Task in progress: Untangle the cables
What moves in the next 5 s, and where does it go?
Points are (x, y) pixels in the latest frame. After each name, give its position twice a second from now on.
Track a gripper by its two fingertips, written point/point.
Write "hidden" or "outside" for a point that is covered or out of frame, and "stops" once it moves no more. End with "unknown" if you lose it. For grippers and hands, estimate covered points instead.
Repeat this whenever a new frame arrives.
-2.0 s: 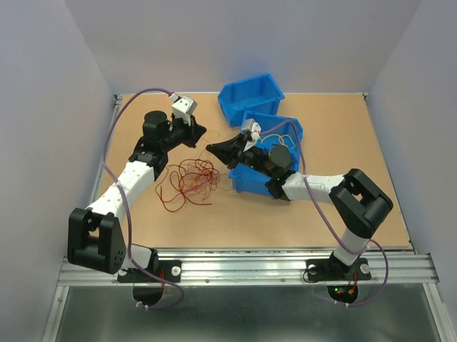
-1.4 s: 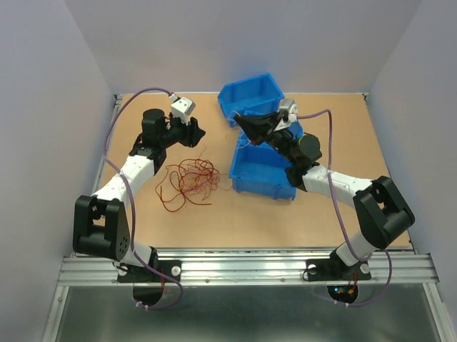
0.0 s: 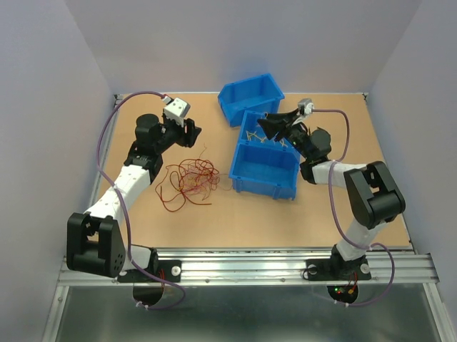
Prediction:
thick red cable: (184, 185) (184, 185) (184, 185) (184, 185) (185, 186) (186, 187) (186, 187) (186, 187) (185, 188) (190, 179) (198, 166)
curly red cable: (198, 177) (198, 177) (198, 177) (198, 177) (198, 178) (199, 179) (199, 179) (199, 179) (198, 179) (198, 171) (201, 162)
tangle of thin red wires: (199, 180) (199, 180) (199, 180) (199, 180) (199, 181) (199, 182) (199, 182) (199, 182) (198, 182) (198, 174) (201, 164)
robot's left gripper: (189, 121)/(201, 129) (190, 125)/(203, 133) (199, 131)/(210, 140) (205, 147)/(214, 157) (196, 154)/(199, 157) (198, 164)/(198, 164) (198, 154)/(206, 163) (212, 162)/(218, 171) (212, 170)/(212, 170) (203, 128)/(203, 128) (209, 134)/(209, 134)
robot's right gripper: (259, 117)/(266, 113) (270, 113)/(284, 114) (271, 127)/(286, 125) (267, 128)/(281, 125) (267, 128)/(281, 125) (266, 129)/(280, 126) (264, 130)/(278, 126) (264, 129)/(277, 126) (263, 131)/(277, 128) (230, 156)/(234, 140) (205, 159)/(212, 142)

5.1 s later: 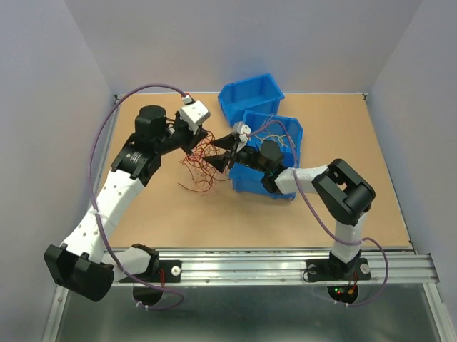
thick red cable: (200, 163) (170, 103) (120, 107) (183, 152) (196, 161) (199, 161) (197, 160) (198, 161) (202, 162) (200, 161) (191, 157)
curly red cable: (201, 160) (180, 148) (174, 161) (180, 163) stops
tangle of thin red wires: (202, 162) (182, 148) (181, 168) (184, 173) stops
robot's left gripper: (208, 133)/(208, 133) (149, 21)/(149, 21) (100, 14)/(100, 14) (185, 103)/(185, 103) (201, 123)/(201, 123) (203, 128)/(203, 128) (198, 125)/(198, 125) (198, 124)/(198, 124) (205, 131)/(205, 131) (203, 130)/(203, 130) (180, 115)/(180, 115)
robot's right gripper: (202, 156)/(209, 142) (185, 149)/(187, 145) (187, 157)/(195, 144) (196, 158)/(207, 136) (196, 161)/(208, 139) (191, 171)/(197, 147) (192, 168)/(199, 146) (194, 164)/(203, 141) (202, 167)/(206, 144) (191, 177)/(192, 153) (182, 176)/(184, 159)

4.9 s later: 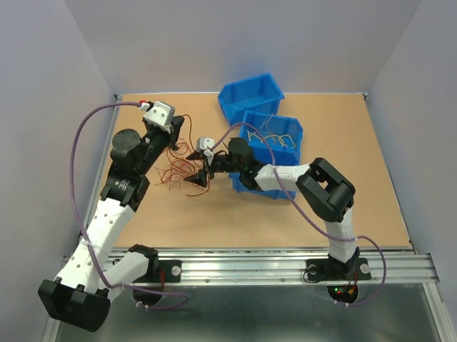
thick red cable: (191, 157) (189, 159) (197, 162) (207, 165) (218, 151) (230, 129) (236, 127) (253, 136) (260, 133) (275, 145) (278, 161)
robot's left gripper: (183, 117)/(183, 117) (178, 115)/(178, 115) (173, 118)/(173, 118) (198, 132)/(198, 132) (197, 130)/(200, 132) (195, 121)/(202, 126) (192, 108)/(204, 120) (192, 117)/(204, 130) (183, 118)/(198, 131) stops
robot's right gripper: (183, 179)/(185, 160) (181, 169)/(182, 162) (184, 168)/(184, 168) (198, 156)/(198, 156) (211, 132)/(211, 132) (234, 100)/(234, 100) (246, 96)/(246, 96) (257, 109)/(257, 109) (260, 106)/(260, 106) (288, 108)/(288, 108) (264, 138)/(264, 138)

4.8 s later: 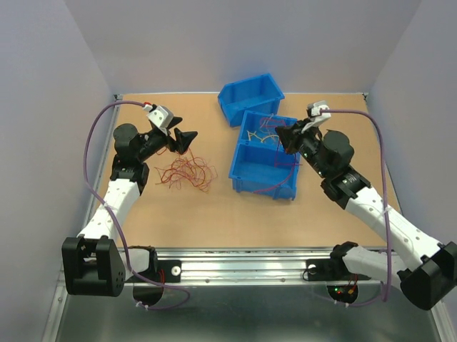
thick red cable: (279, 155) (277, 167) (276, 176) (277, 181) (277, 185) (274, 174) (268, 170) (269, 172) (267, 175) (265, 180) (265, 179)
robot's right gripper: (276, 127)/(276, 127) (265, 161)/(265, 161) (271, 173)/(271, 173) (284, 169)/(284, 169) (266, 181)/(266, 181) (250, 155)/(250, 155) (250, 154)/(250, 154) (250, 164)/(250, 164) (245, 169)/(250, 155) (253, 157)/(264, 150) (255, 193)/(272, 189)

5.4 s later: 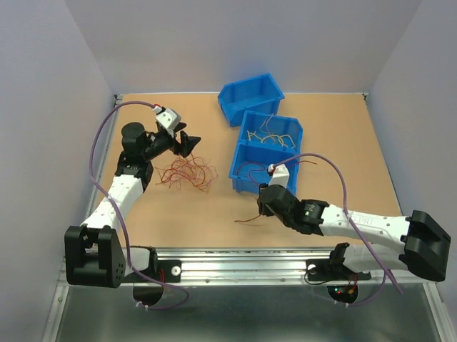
thick red cable: (264, 179) (264, 177) (265, 173) (265, 169) (264, 165) (267, 168) (268, 171) stops
robot's right gripper: (258, 199)/(265, 198) (261, 200)/(261, 200) (257, 170)/(257, 170) (256, 147)/(256, 147) (260, 146)/(260, 146) (261, 170)/(261, 170) (254, 162)/(263, 153) (269, 159)/(285, 154) (278, 155)/(300, 153) (311, 153)/(322, 156) (305, 157)/(305, 157)

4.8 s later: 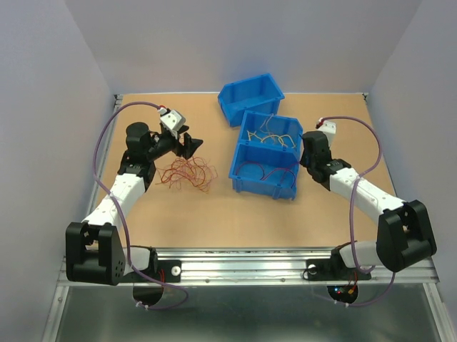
curly red cable: (181, 164) (181, 164) (181, 164) (181, 164) (181, 164) (181, 164) (181, 164) (181, 163) (182, 159) (182, 148) (192, 140)
robot's left gripper: (189, 127)/(203, 140) (189, 127)/(203, 140) (189, 127)/(203, 140) (187, 126)/(202, 140) (176, 125)/(195, 139) (164, 136)/(181, 144) (160, 137)/(171, 140) (167, 142)/(172, 144) (174, 138)/(174, 138) (169, 105)/(169, 105) (189, 99)/(189, 99)
robot's right gripper: (310, 155)/(311, 156) (289, 161)/(289, 161) (272, 171)/(272, 171) (268, 157)/(276, 156) (264, 144)/(277, 142) (256, 147)/(267, 144) (256, 150)/(266, 147) (256, 151)/(266, 148) (252, 156)/(261, 151) (229, 165)/(235, 156) (201, 164)/(205, 148)

